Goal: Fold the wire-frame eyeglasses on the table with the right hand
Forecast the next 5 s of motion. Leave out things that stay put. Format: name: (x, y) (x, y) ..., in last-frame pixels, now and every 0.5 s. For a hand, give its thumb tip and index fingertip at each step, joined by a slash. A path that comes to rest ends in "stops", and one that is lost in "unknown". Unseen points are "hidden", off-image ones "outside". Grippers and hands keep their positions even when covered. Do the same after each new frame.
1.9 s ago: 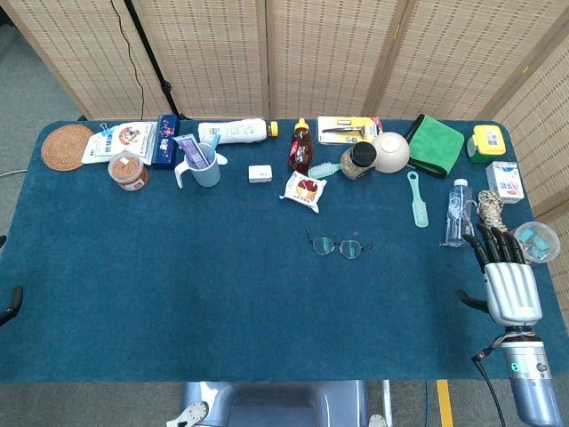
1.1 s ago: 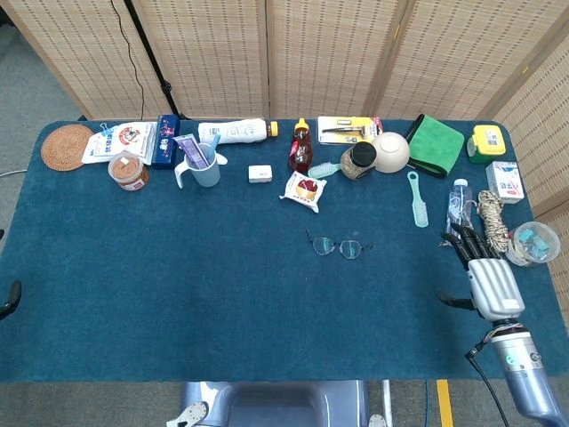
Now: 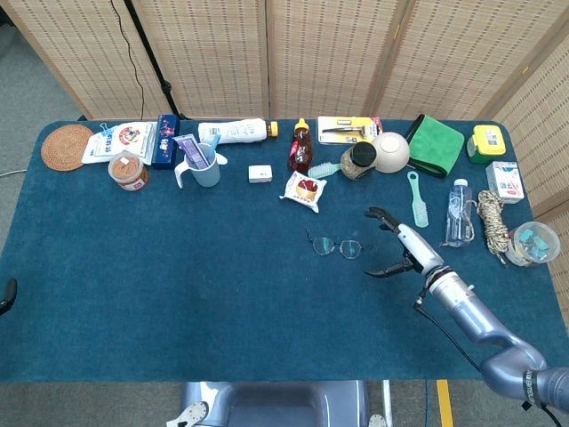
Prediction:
wire-frame eyeglasses: (338, 246) (338, 246) (334, 256) (331, 265) (331, 266) (331, 266) (331, 266) (331, 266) (333, 266) (337, 268) (341, 270)
left robot hand: (13, 279)/(0, 230) (7, 282)/(0, 231) (10, 283)/(0, 232) (11, 284)/(0, 233) (9, 284)/(0, 233) (6, 283)/(0, 233) (2, 284)/(0, 234) outside outside outside (1, 287)/(0, 237)
right robot hand: (365, 272)/(365, 213) (353, 279)/(350, 224) (346, 312)/(336, 257) (344, 331)/(329, 273) (368, 312)/(346, 255) (387, 293)/(361, 247) (373, 294)/(344, 250) (366, 296)/(334, 255) (368, 294)/(336, 254) (373, 295)/(343, 257) (379, 299)/(348, 261)

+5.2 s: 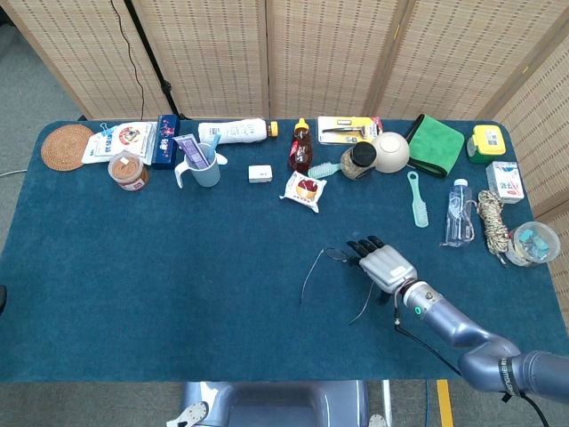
wire-frame eyeglasses: (341, 270) (341, 270) (340, 270) (338, 272) (336, 279) stops
right robot hand: (380, 302)/(349, 262) (382, 289)/(354, 248) (376, 287)/(349, 250) (372, 285)/(348, 249) (366, 282)/(348, 249) (367, 275)/(352, 244) (372, 272)/(358, 241) (364, 286)/(345, 252) (339, 301)/(315, 265) (329, 298)/(300, 257) (327, 297)/(297, 253)

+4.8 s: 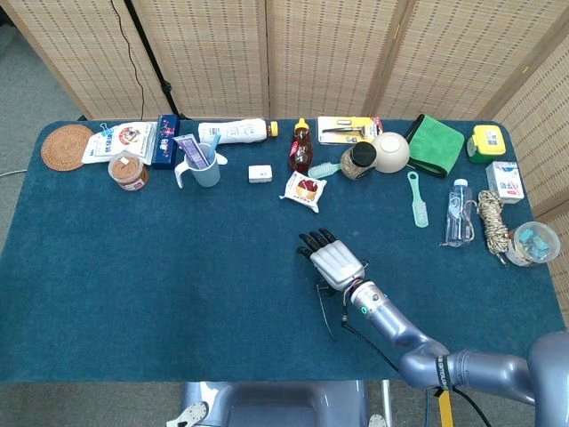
wire-frame eyeglasses: (337, 281) (337, 281) (337, 281) (337, 281) (337, 281) (338, 281) (341, 280) (350, 277) (354, 276) (357, 276) (362, 277)
right robot hand: (325, 294)/(297, 251) (329, 301)/(298, 255) (349, 288)/(319, 244) (363, 287)/(333, 242) (334, 301)/(303, 254) (319, 306)/(286, 260) (325, 302)/(292, 257) (343, 294)/(313, 251) (353, 288)/(329, 252) (359, 284)/(338, 248) (367, 282)/(347, 239)

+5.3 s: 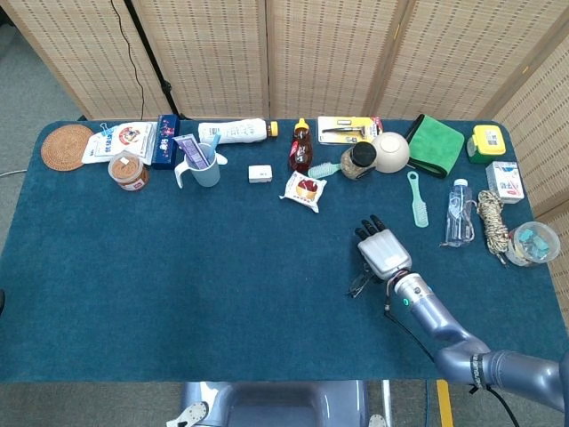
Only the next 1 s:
right robot hand: (375, 280)/(357, 232) (404, 273)/(390, 224) (433, 272)/(430, 219)

